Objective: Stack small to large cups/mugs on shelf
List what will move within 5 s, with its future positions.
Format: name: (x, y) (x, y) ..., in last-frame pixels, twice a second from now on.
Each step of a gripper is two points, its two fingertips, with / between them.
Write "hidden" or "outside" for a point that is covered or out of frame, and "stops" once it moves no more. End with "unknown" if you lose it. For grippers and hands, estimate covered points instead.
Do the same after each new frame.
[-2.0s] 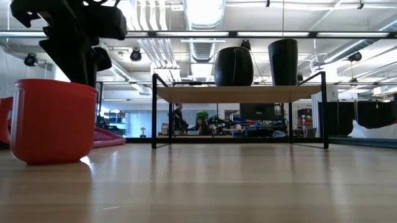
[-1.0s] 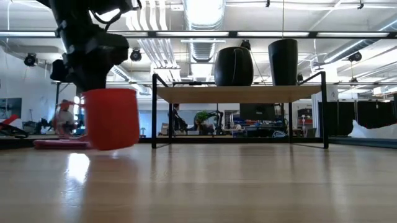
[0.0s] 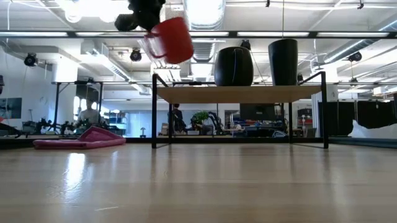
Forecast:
red mug: (171, 41) (120, 51) (100, 101) (101, 116) (106, 121) (111, 125) (113, 125) (115, 125) stops
robot's left gripper: (161, 38)/(161, 38) (114, 36)/(114, 36) (98, 92)/(98, 92) (90, 108)/(90, 108) (93, 88)/(97, 85) (53, 97)/(56, 93) (74, 113)/(77, 109) (65, 98)/(68, 94) (77, 104)/(80, 99) (80, 102)/(84, 96) (78, 97)/(81, 91)
robot's right gripper: outside outside outside outside outside outside outside/(210, 2) outside/(207, 5) outside/(205, 9) stops

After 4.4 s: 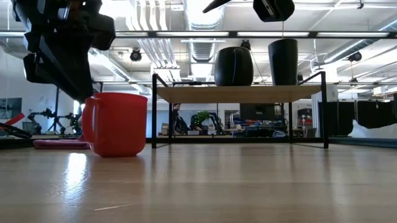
red mug: (117, 125) (117, 125) (117, 125) (117, 125) (118, 125) (118, 125) (126, 125) (131, 125) (130, 124) (138, 102) (157, 77)
robot's left gripper: (81, 101)/(85, 95) (82, 98)/(84, 92) (67, 112)/(70, 108) (75, 115)/(78, 110) (75, 88)/(79, 83) (84, 83)/(92, 79) (93, 99)/(101, 96) (104, 90)/(112, 86) (106, 109)/(114, 107) (116, 118)/(117, 118) (153, 53)/(153, 53)
robot's right gripper: outside/(205, 9) outside/(205, 9) (199, 1)/(206, 10) (200, 3)/(208, 12) (207, 10)/(214, 19) (213, 24)/(220, 31) (213, 24)/(220, 31) (223, 29)/(230, 35) (227, 29)/(234, 35) (255, 22)/(261, 27) (321, 7)/(324, 10)

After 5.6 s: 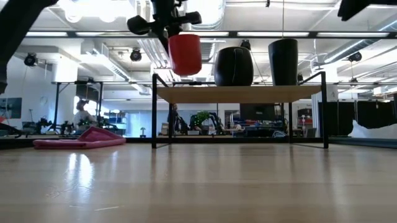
red mug: (185, 55) (186, 61) (187, 67) (187, 71) stops
robot's left gripper: (170, 57)/(170, 57) (173, 66)/(173, 66) (172, 69)/(172, 69) (171, 70)/(175, 70) (172, 69)/(175, 69) (176, 70)/(176, 70) (177, 70)/(177, 70) (178, 70)/(178, 70) (176, 70)/(180, 70) (175, 53)/(183, 50) outside
robot's right gripper: (340, 17)/(343, 20) (346, 28)/(349, 31) (346, 30)/(349, 32) (346, 30)/(349, 32) (347, 31)/(349, 34) (350, 36)/(353, 38) (350, 36)/(353, 38) (351, 36)/(354, 38) (352, 36)/(355, 38) (352, 36)/(355, 38) outside

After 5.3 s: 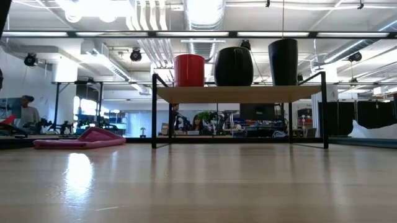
robot's left gripper: outside outside outside outside (129, 8)/outside (117, 35)/(106, 21) (112, 52)/(103, 38) (112, 78)/(107, 64) (111, 89)/(108, 75) (108, 105)/(107, 92) (104, 120)/(103, 108)
robot's right gripper: outside outside outside outside outside outside outside (371, 2)/(362, 10) (357, 28)/(350, 35) stops

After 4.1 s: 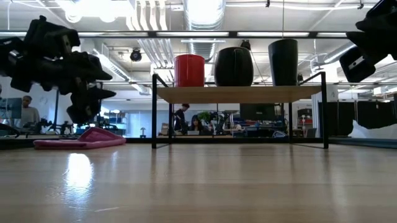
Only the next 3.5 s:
robot's left gripper: (111, 92)/(108, 78) (108, 108)/(106, 95) (102, 123)/(102, 111) (98, 134)/(99, 122) (106, 129)/(107, 116) stops

